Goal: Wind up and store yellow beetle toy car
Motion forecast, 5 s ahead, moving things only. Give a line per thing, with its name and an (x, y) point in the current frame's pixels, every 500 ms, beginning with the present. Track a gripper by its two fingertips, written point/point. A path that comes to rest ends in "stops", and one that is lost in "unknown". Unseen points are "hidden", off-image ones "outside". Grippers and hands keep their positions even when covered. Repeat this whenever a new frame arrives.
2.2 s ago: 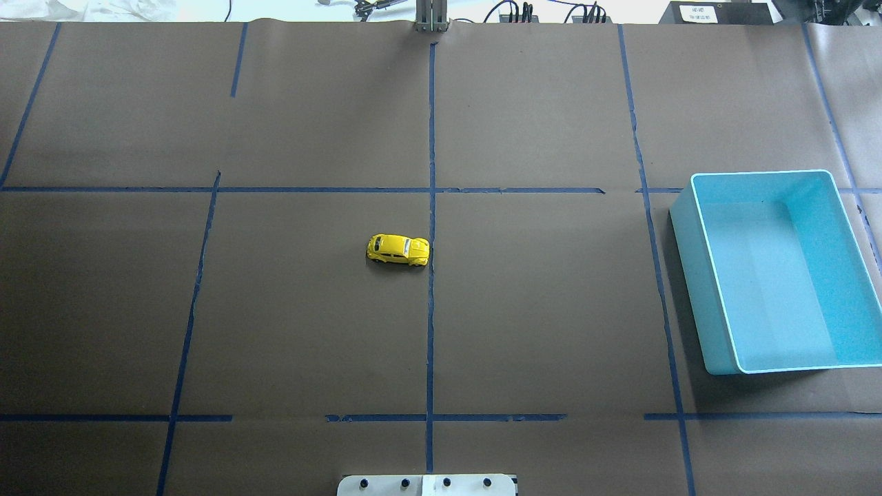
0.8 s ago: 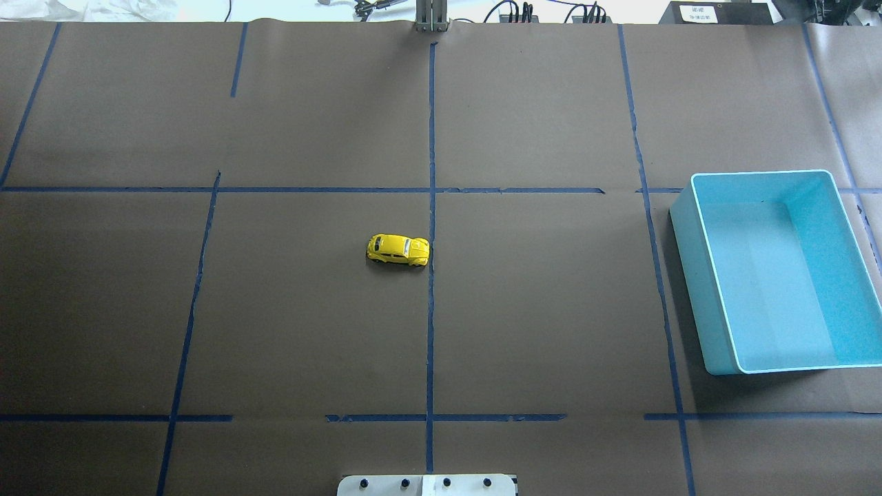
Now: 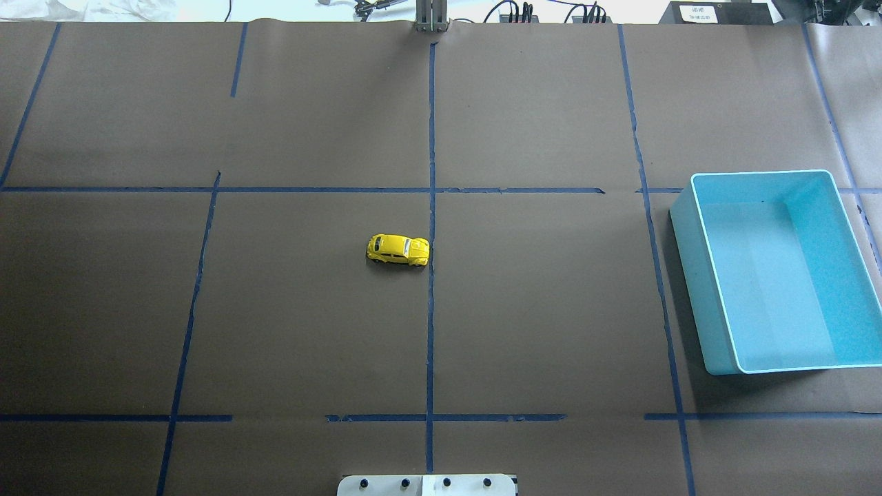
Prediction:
robot's left gripper: outside outside outside outside (20, 92)/(40, 140) (147, 136)/(138, 191) (236, 165)/(219, 218) (316, 177)/(302, 227) (367, 200)/(356, 248) (382, 211)/(374, 257) (388, 215)/(381, 260)

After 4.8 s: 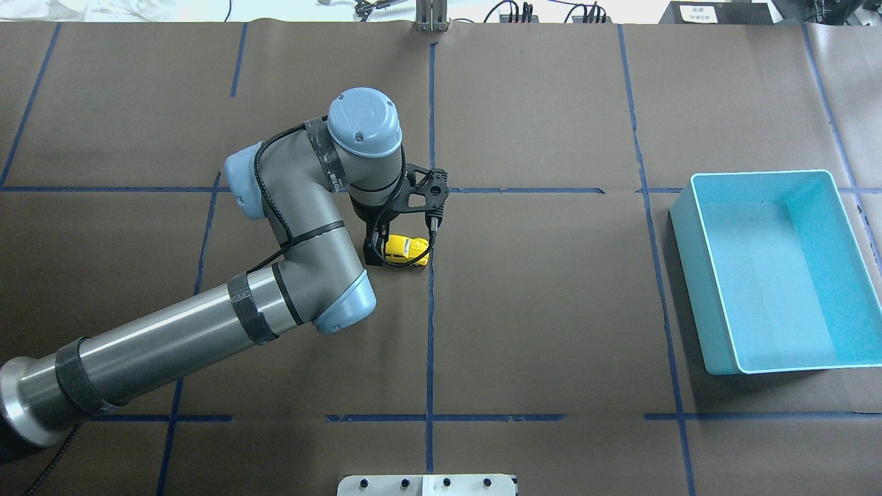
yellow beetle toy car: (398, 249) (398, 249) (398, 249) (399, 246) (399, 242) (400, 240) (401, 240) (402, 246) (401, 251) (388, 255) (367, 260)
robot's left gripper: (386, 213)/(379, 258) (392, 221)/(384, 266) (397, 231)/(390, 276) (396, 233)/(391, 269) (398, 234)/(395, 256) (397, 227)/(394, 250) (397, 229)/(395, 253) (400, 236)/(397, 260) (398, 241)/(396, 264) (390, 248)/(387, 271) (364, 252)/(360, 274)

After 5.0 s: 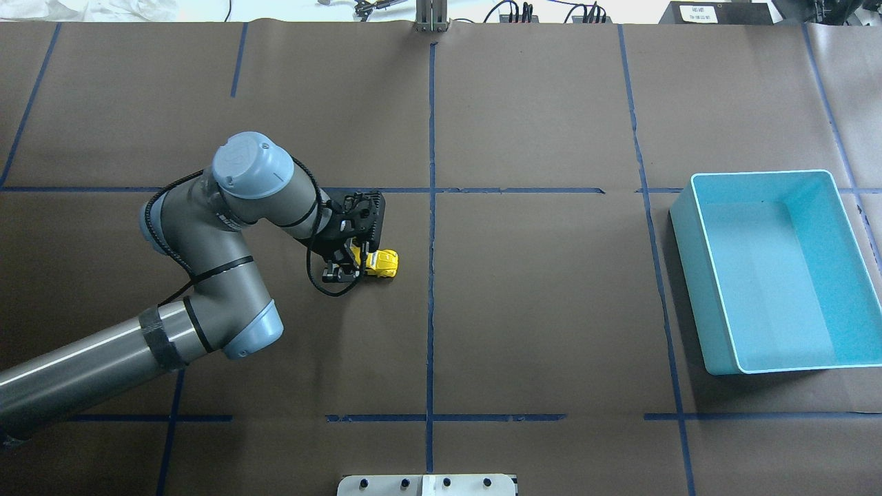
yellow beetle toy car: (367, 260) (342, 265) (442, 271) (624, 281) (650, 282) stops
robot's left gripper: (364, 252)/(360, 274) (314, 249)/(307, 286) (297, 236)/(289, 283) (275, 206)/(270, 253) (197, 173)/(201, 221) (70, 144)/(95, 184) outside/(7, 144) outside outside outside outside
robot's right gripper: outside outside outside outside outside outside outside (822, 198)/(856, 176) (680, 206)/(712, 175) (652, 255)/(664, 206) (662, 284)/(659, 230)

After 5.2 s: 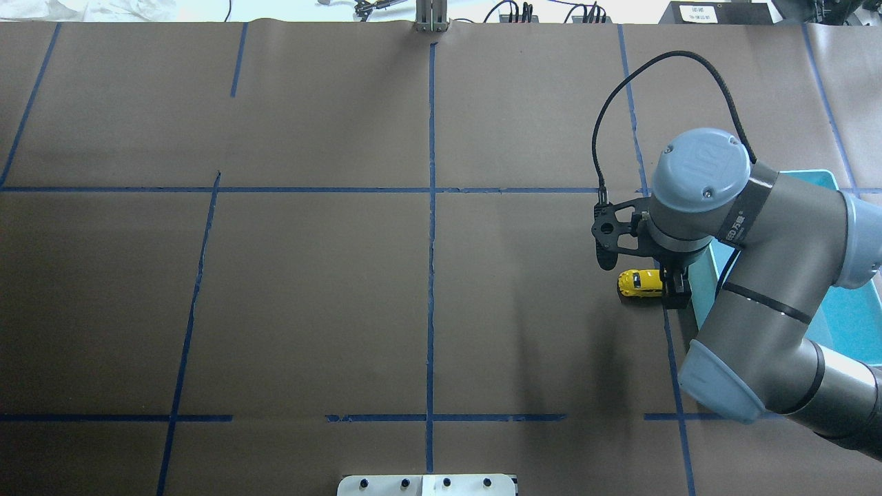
yellow beetle toy car: (650, 282) (650, 282) (650, 282) (650, 282) (650, 282) (650, 282) (649, 277) (653, 264) (684, 250) (754, 255) (781, 273)
robot's right gripper: (667, 293)/(661, 239) (660, 305)/(650, 255) (659, 305)/(646, 256) (661, 304)/(648, 256) (663, 305)/(650, 257) (660, 299)/(651, 259) (657, 287)/(653, 266) (657, 272)/(653, 249) (688, 258)/(683, 233) (763, 265)/(754, 240) (793, 282)/(784, 258)

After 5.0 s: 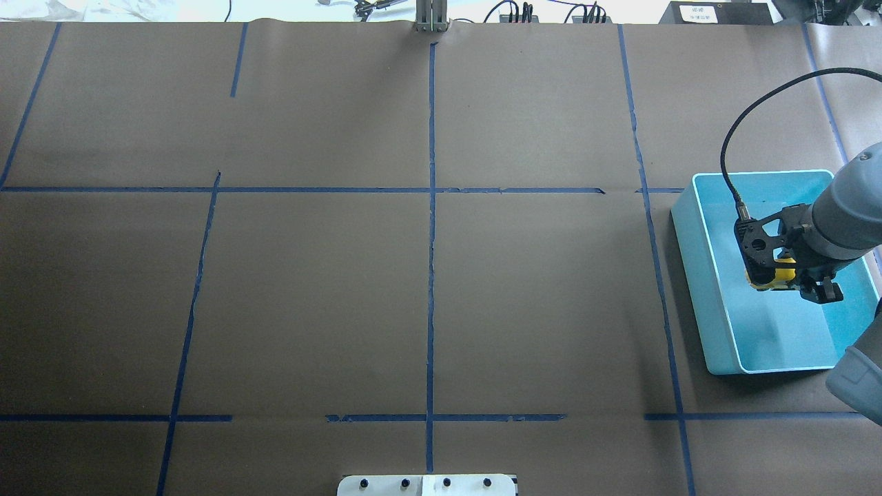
yellow beetle toy car: (781, 273) (779, 276) (763, 280) (755, 282) stops
robot's right gripper: (793, 282)/(784, 258) (789, 283)/(781, 261) (784, 286)/(774, 260) (790, 294)/(773, 243) (841, 249)/(836, 196) outside outside outside outside outside outside

